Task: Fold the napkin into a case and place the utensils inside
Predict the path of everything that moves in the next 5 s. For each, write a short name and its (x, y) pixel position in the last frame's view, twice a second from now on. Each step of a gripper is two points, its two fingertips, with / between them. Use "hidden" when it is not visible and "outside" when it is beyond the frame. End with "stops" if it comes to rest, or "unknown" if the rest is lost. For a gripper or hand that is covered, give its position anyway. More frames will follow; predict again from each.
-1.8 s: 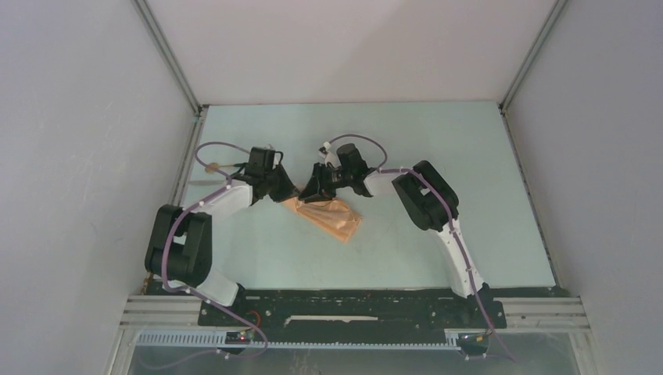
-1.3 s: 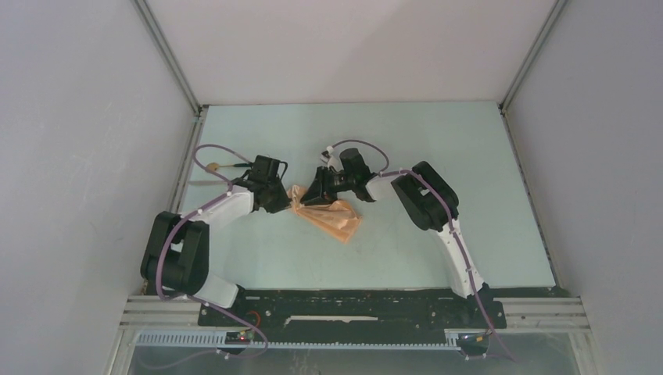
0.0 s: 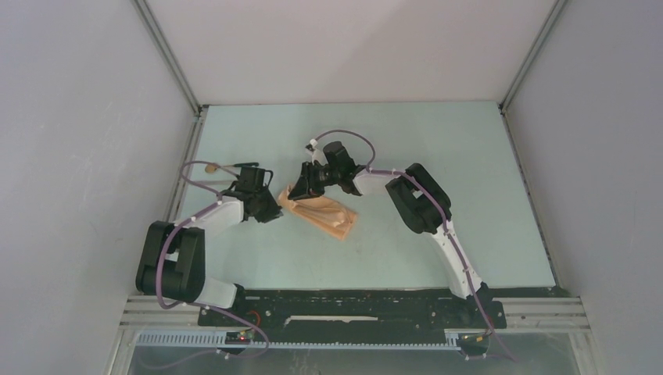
robot's left gripper: (278, 215)/(280, 213) (286, 201)/(291, 199) (289, 200)/(293, 198) (288, 202)/(291, 201) (284, 203)/(288, 202) (286, 201)/(291, 200) (286, 202)/(290, 201) stops

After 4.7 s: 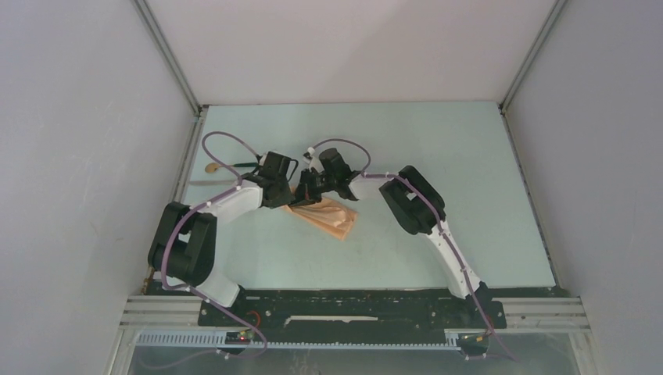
peach cloth napkin: (321, 213) (318, 213) (321, 213) (320, 213) (318, 214) (315, 214) (314, 214) (309, 213) stops
robot's left gripper: (286, 201)/(286, 201) (282, 201)/(282, 201) (284, 201)/(284, 201) (284, 201)/(284, 201) (285, 202)/(285, 202) (285, 203)/(285, 203) (279, 205)/(279, 205) (281, 205)/(281, 205) (275, 211)/(275, 211) (262, 214)/(263, 213) (269, 216)/(269, 216)
robot's right gripper: (288, 205)/(288, 205) (282, 205)/(286, 206) (294, 208)/(298, 208) (292, 193)/(293, 193) (287, 202)/(290, 203) (283, 205)/(283, 205) (281, 205)/(284, 206) (276, 207)/(277, 208) stops

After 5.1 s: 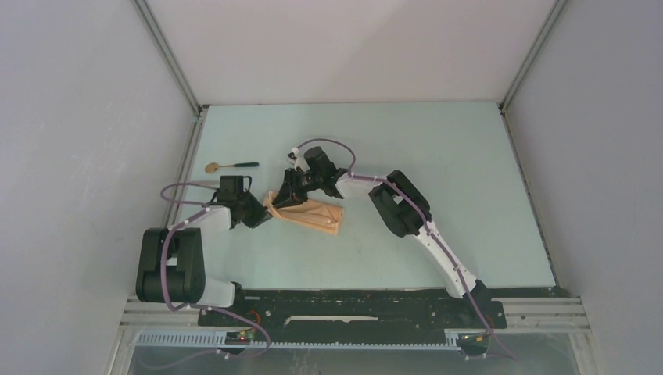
robot's left gripper: (270, 216)/(270, 216) (271, 212)/(271, 212) (260, 212)/(262, 210) (266, 210)/(270, 207) (269, 211)/(270, 210) (269, 208)/(269, 208) (273, 199)/(273, 199) (259, 206)/(270, 195) (263, 211)/(268, 206) (266, 224)/(270, 220) (269, 215)/(274, 210)
robot's right gripper: (273, 206)/(275, 207) (271, 207)/(272, 207) (268, 205)/(272, 207) (275, 204)/(276, 205) (275, 204)/(276, 204) (274, 206)/(275, 206) (271, 204)/(273, 204) (272, 199)/(276, 200) (272, 202)/(277, 204) (279, 195)/(288, 196) (316, 194)/(328, 196)

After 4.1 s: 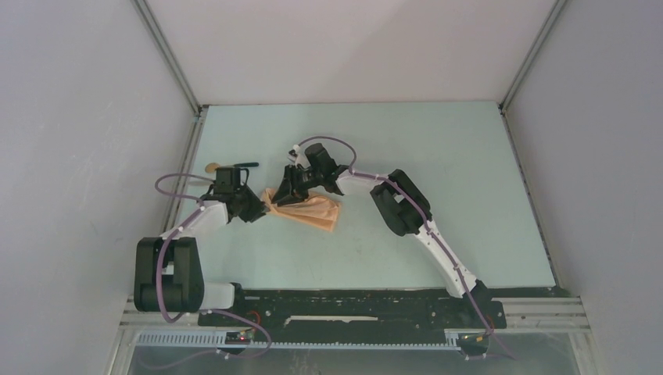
robot's left gripper: (265, 212)/(268, 210) (266, 224)/(270, 220) (271, 210)/(276, 205) (281, 208)/(287, 202) (283, 183)/(292, 180) (286, 197)/(294, 195) (288, 193)/(292, 192) stops
robot's right gripper: (273, 202)/(278, 204) (284, 189)/(295, 189) (316, 200)/(328, 202) (314, 230)/(328, 231) (310, 180)/(319, 184) (299, 180)/(304, 182) (300, 183)/(306, 186) (301, 186)/(307, 190) (297, 183)/(304, 189) stops

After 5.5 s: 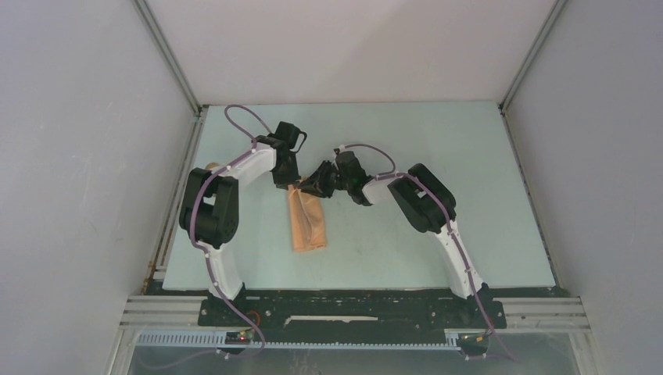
robot's right gripper: (300, 185)/(303, 188) (301, 185)/(301, 186) (300, 184)/(301, 186) (301, 186)/(301, 186) (301, 187)/(301, 187) (301, 187)/(301, 187) (301, 187)/(301, 187) (300, 188)/(300, 188) (292, 184)/(292, 184) (284, 183)/(285, 184) (290, 183)/(294, 187)

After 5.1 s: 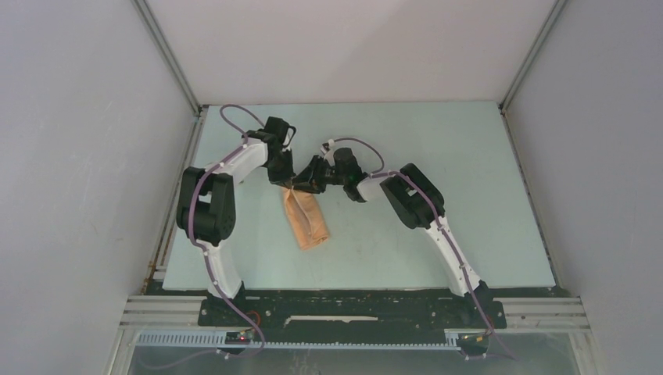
robot's left gripper: (291, 187)/(291, 187) (288, 186)/(288, 186) (288, 188)/(288, 188) (289, 187)/(289, 187) (290, 187)/(290, 187) (290, 187)/(290, 187) (276, 187)/(287, 182) (282, 186)/(282, 186) stops
robot's right gripper: (290, 183)/(294, 187) (291, 183)/(296, 189) (295, 184)/(300, 190) (301, 189)/(302, 189) (296, 186)/(297, 186) (285, 190)/(286, 190) (286, 189)/(286, 189) (286, 189)/(286, 189) (287, 189)/(287, 189) (290, 192)/(292, 193) (290, 204)/(302, 196)

